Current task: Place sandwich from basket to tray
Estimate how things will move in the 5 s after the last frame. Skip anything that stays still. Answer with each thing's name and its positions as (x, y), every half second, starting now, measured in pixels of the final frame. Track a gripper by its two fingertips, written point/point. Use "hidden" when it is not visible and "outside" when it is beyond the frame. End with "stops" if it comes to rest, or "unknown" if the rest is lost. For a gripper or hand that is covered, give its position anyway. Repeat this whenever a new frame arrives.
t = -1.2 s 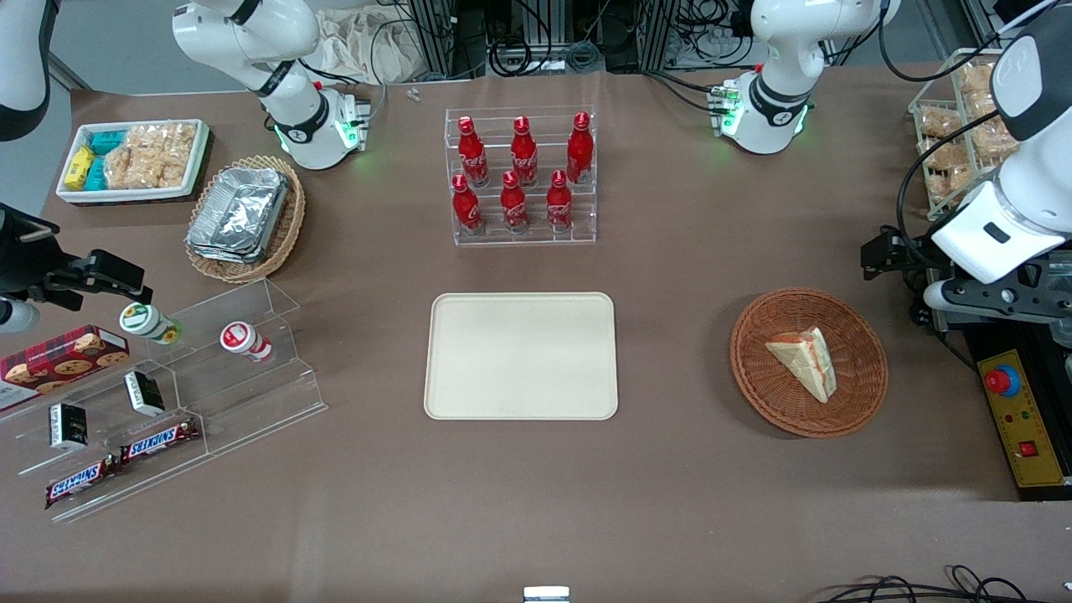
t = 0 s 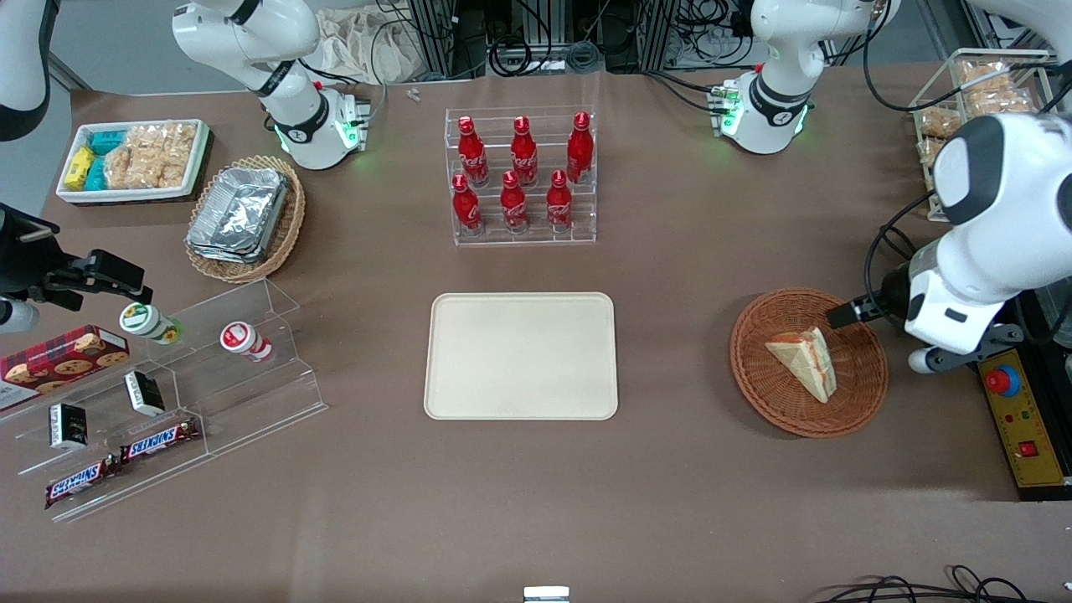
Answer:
triangular sandwich: (806, 360) (806, 360) (806, 360) (806, 360) (805, 362) (809, 363) (830, 339) (775, 315) (682, 313) (623, 325) hidden
gripper: (834, 331)/(885, 312) (815, 367)/(854, 338) (800, 369)/(835, 341) (795, 368)/(828, 340) (796, 373)/(816, 352) (803, 371)/(812, 362) (830, 339)/(838, 332) (783, 311)/(793, 306) (669, 305)/(680, 302) (610, 327)/(619, 326) (593, 337)/(600, 337)

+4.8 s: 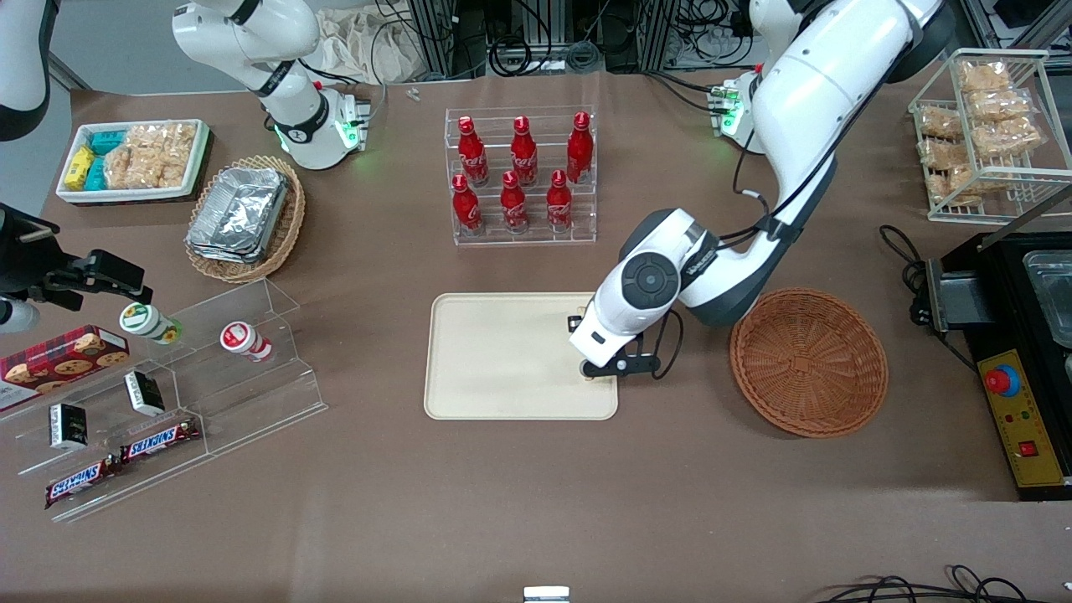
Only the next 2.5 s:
gripper: (593, 335)/(601, 334) (589, 345)/(597, 344) (577, 348)/(609, 346) (587, 349)/(635, 344) (665, 353)/(719, 339) (767, 330)/(824, 314)

